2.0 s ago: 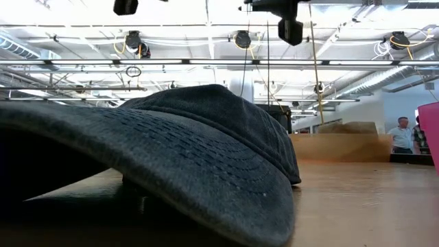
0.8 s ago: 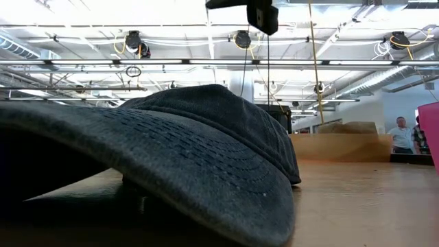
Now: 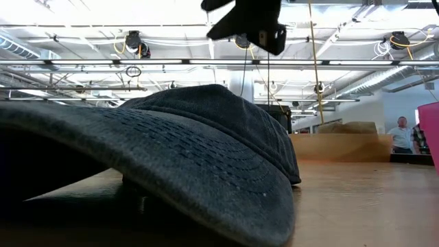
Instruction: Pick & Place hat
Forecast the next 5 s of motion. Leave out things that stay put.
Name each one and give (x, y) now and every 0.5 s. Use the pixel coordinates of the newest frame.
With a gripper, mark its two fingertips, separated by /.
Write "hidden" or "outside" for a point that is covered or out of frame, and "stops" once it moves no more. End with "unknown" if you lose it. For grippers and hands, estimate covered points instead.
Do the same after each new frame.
dark blue denim cap: (154, 156) (154, 156) (155, 156) (213, 148) (254, 146) (248, 150) (254, 151) (288, 122) (351, 47) hidden hidden
robot's right gripper: (205, 15)/(211, 36) (209, 41)/(210, 79) (230, 95)/(227, 115) (292, 159)/(290, 164) (276, 106)/(278, 109) (228, 106)/(239, 118) (234, 127)/(241, 135) (264, 108)/(264, 108) (354, 12)/(354, 12) outside outside

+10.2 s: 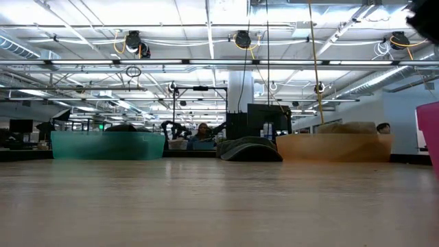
pink plastic bin: (430, 134) (430, 134) (430, 134) (430, 134) (430, 134) (430, 134) (427, 136) (416, 143) (416, 143) (418, 143) (423, 141)

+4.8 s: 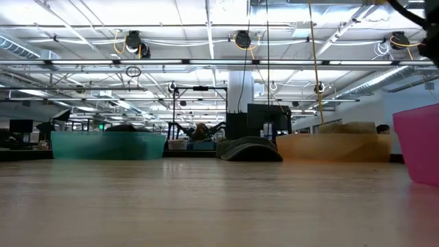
pink plastic bin: (420, 142) (428, 139) (428, 139) (428, 139) (418, 141) (398, 141) (401, 142) (415, 143) (416, 143) (421, 140) (431, 132)
robot's right gripper: outside outside outside outside outside outside outside outside (412, 105)/(425, 108) outside outside

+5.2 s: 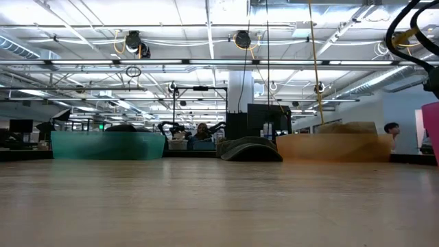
robot's left gripper: outside outside outside outside outside outside outside outside (207, 11)/(210, 5) (201, 20)/(204, 15) (197, 24)/(200, 18)
robot's right gripper: outside outside (343, 82)/(355, 91) outside outside (438, 66)/outside (334, 42)/(342, 51) (302, 27)/(307, 34) (285, 45)/(291, 50) (256, 48)/(260, 53) (240, 64)/(243, 69)

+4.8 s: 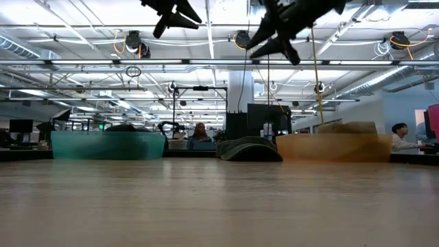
olive green cap: (249, 150) (249, 150) (249, 150) (249, 150) (251, 150) (252, 151) (249, 149) (236, 150) (233, 150) (224, 151) (214, 151)
robot's left gripper: (198, 25)/(201, 19) (196, 10)/(199, 3) (180, 8)/(183, 2) (172, 19)/(175, 13) (169, 23)/(172, 17) (168, 24)/(171, 19) (167, 26)/(170, 21) (163, 28)/(166, 22) (158, 21)/(162, 14) (140, 28)/(142, 21) (146, 31)/(148, 25)
robot's right gripper: (247, 50)/(250, 55) (239, 86)/(242, 90) (238, 99)/(243, 104) (237, 125)/(244, 128) (245, 136)/(252, 139) (249, 144)/(254, 147) (237, 137)/(238, 138) (208, 113)/(213, 119) (212, 115)/(220, 123) (222, 131)/(232, 139) (196, 88)/(200, 101)

